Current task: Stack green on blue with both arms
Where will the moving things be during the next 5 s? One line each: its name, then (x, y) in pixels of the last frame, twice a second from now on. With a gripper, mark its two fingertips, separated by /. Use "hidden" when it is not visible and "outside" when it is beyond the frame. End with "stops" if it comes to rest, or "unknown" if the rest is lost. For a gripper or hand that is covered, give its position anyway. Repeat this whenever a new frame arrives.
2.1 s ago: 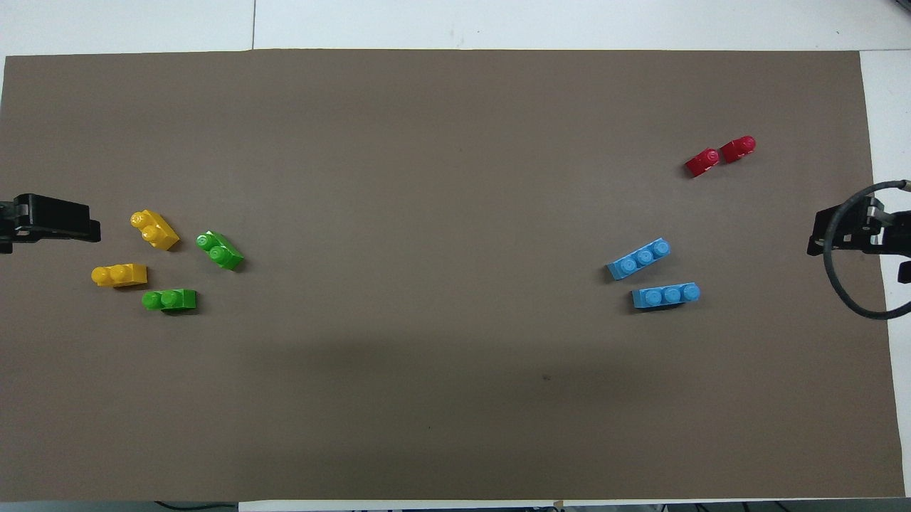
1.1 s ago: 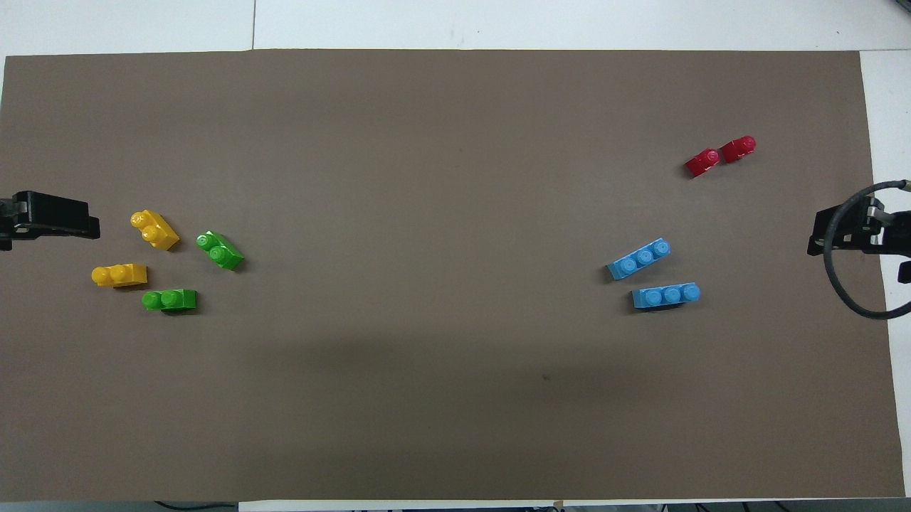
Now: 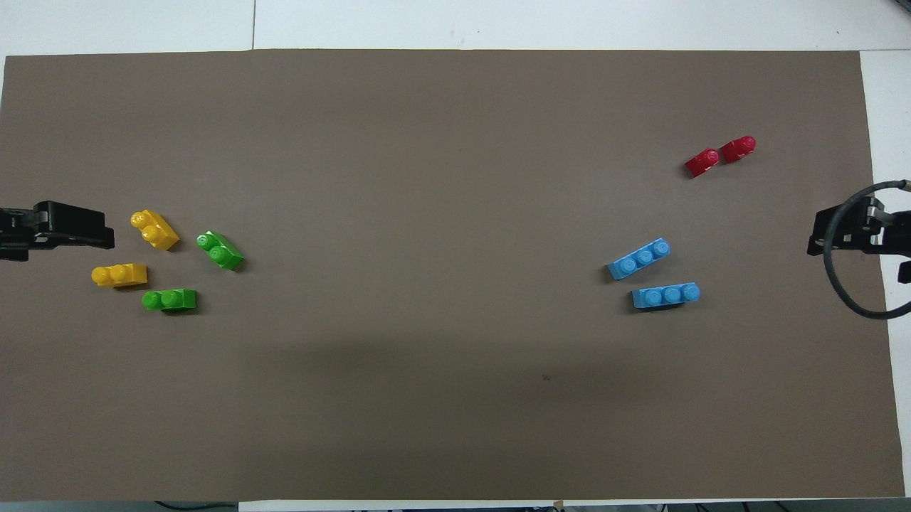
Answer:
robot's left gripper: (104, 238)/(23, 250) (101, 237)/(20, 250) (127, 227)/(55, 249) (181, 235)/(128, 267) (202, 220)/(164, 259) (205, 210)/(174, 252) (222, 218)/(191, 257) stops
robot's right gripper: (900, 272)/(815, 247) (900, 272)/(815, 247) (900, 272)/(815, 247) (900, 272)/(815, 247) (900, 272)/(815, 247) (900, 272)/(815, 247) (900, 272)/(815, 247) outside/(836, 245) outside/(830, 224) (825, 263)/(787, 194) (745, 255)/(722, 194)

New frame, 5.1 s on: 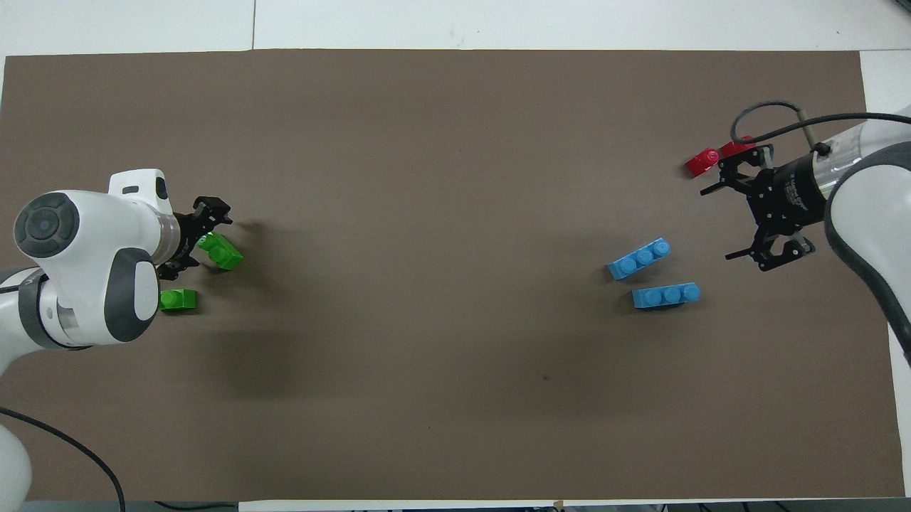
green toy brick: (219, 250) (220, 251) (220, 253) (214, 244) (219, 220) (253, 215) (280, 222) (296, 226) (329, 236) (383, 258) (410, 269)
long blue toy brick: (638, 259) (638, 259) (638, 259) (638, 259) (638, 259) (633, 260) (583, 259) (500, 263) (473, 276) (470, 285) (471, 287)
robot's left gripper: (224, 218)/(195, 258) (225, 220)/(197, 260) (221, 236)/(210, 251) (220, 234)/(209, 249) (210, 198)/(200, 216) (250, 196)/(245, 217) (274, 211)/(271, 233) (281, 212)/(279, 234) (318, 222)/(318, 244) (374, 247)/(374, 269) (398, 259)/(401, 280)
robot's right gripper: (726, 253)/(702, 196) (701, 254)/(673, 206) (691, 254)/(663, 208) (681, 262)/(654, 218) (672, 270)/(645, 228) (659, 267)/(647, 249) (611, 256)/(602, 238) (518, 265)/(513, 245) (497, 282)/(493, 264) (492, 289)/(487, 271) (494, 290)/(489, 273)

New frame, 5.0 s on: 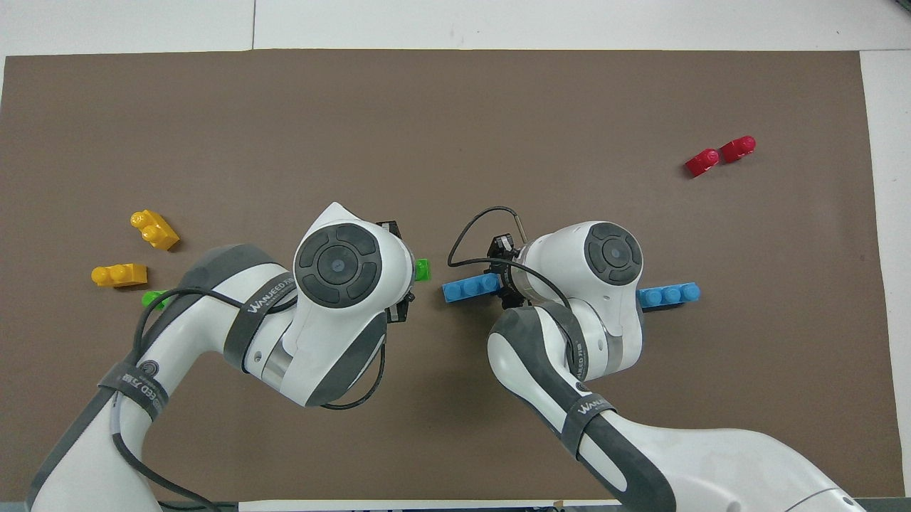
green toy brick: (410, 269) (440, 284) hidden hidden hidden hidden hidden hidden hidden (467, 286) (467, 286)
robot's left gripper: (398, 259)/(401, 280) (429, 275)/(431, 296) (441, 277)/(443, 296) (444, 272)/(446, 291) (446, 271)/(449, 290) (455, 277)/(459, 296) (455, 276)/(458, 294) (455, 273)/(458, 298) (454, 256)/(457, 308) (406, 233)/(405, 291) (300, 182)/(289, 242)
robot's right gripper: (494, 290)/(489, 273) (497, 292)/(491, 274) (497, 290)/(491, 273) (498, 290)/(492, 273) (502, 296)/(494, 271) (508, 303)/(496, 265) (508, 303)/(496, 265) (508, 303)/(496, 265) (515, 298)/(503, 259) (544, 277)/(531, 235) (626, 261)/(592, 211)

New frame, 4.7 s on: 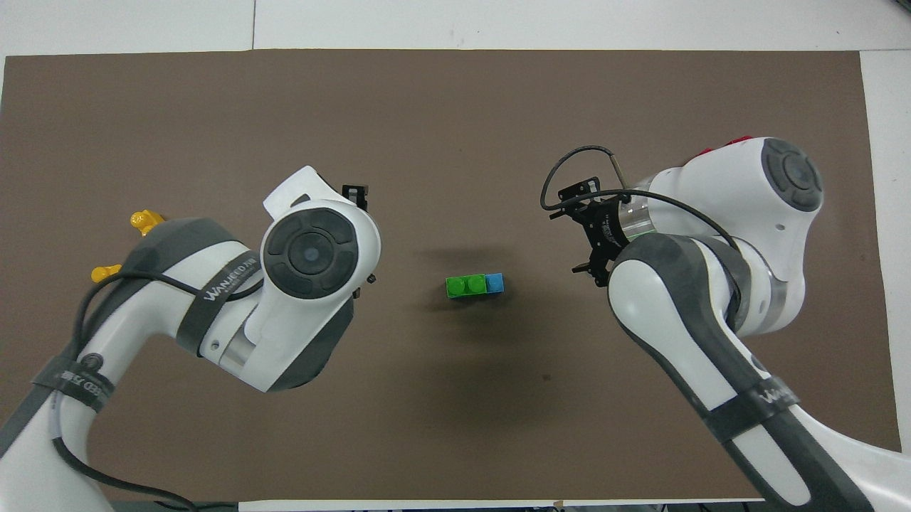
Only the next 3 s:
robot's left gripper: (359, 208)/(356, 267) (234, 171)/(212, 231) (120, 193)/(63, 235) (82, 214)/(5, 234) (70, 215)/outside (94, 216)/(14, 229) (89, 219)/(8, 229)
robot's right gripper: (573, 267)/(553, 219) (676, 256)/(628, 215) (828, 263)/(758, 244) (889, 277)/(807, 265) (883, 264)/(801, 253) (906, 261)/(818, 251) (907, 260)/(820, 249)

